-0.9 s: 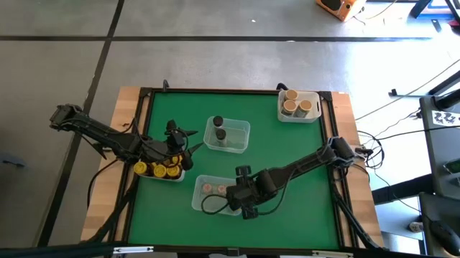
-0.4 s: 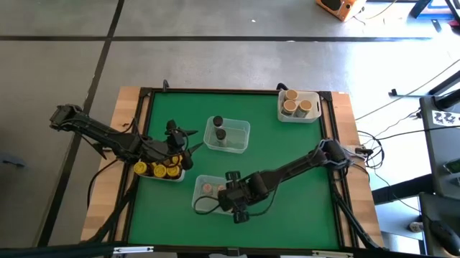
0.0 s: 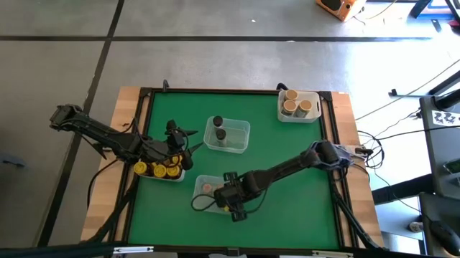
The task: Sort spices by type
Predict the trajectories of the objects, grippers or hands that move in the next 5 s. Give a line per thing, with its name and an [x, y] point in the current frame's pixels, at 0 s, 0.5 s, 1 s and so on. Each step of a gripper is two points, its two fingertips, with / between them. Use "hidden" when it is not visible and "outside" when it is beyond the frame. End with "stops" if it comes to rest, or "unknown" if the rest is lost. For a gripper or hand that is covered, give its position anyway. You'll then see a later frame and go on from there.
robot's left gripper: [198, 132]/[203, 143] [198, 132]/[203, 143] [198, 132]/[203, 143] [199, 135]/[204, 146] [202, 144]/[203, 152] [189, 145]/[189, 146] [186, 144]/[186, 144] [186, 144]/[186, 144] [186, 145]/[186, 146] [181, 150]/[181, 150] [182, 150]/[182, 150]
robot's right gripper: [229, 206]/[227, 197] [228, 202]/[227, 192] [228, 203]/[227, 192] [235, 200]/[233, 184] [250, 189]/[249, 175] [263, 179]/[263, 169] [271, 163]/[271, 153] [278, 152]/[279, 143] [281, 150]/[281, 144] [287, 148]/[287, 147] [286, 151]/[286, 150]

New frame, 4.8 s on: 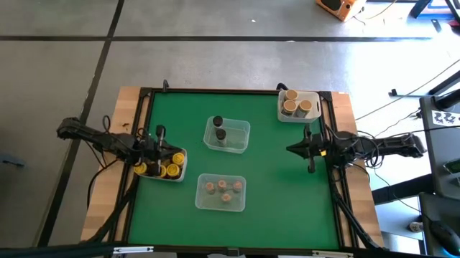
robot's left gripper: [182, 150]/[182, 150] [183, 147]/[183, 147] [184, 150]/[184, 150] [182, 141]/[182, 141] stops

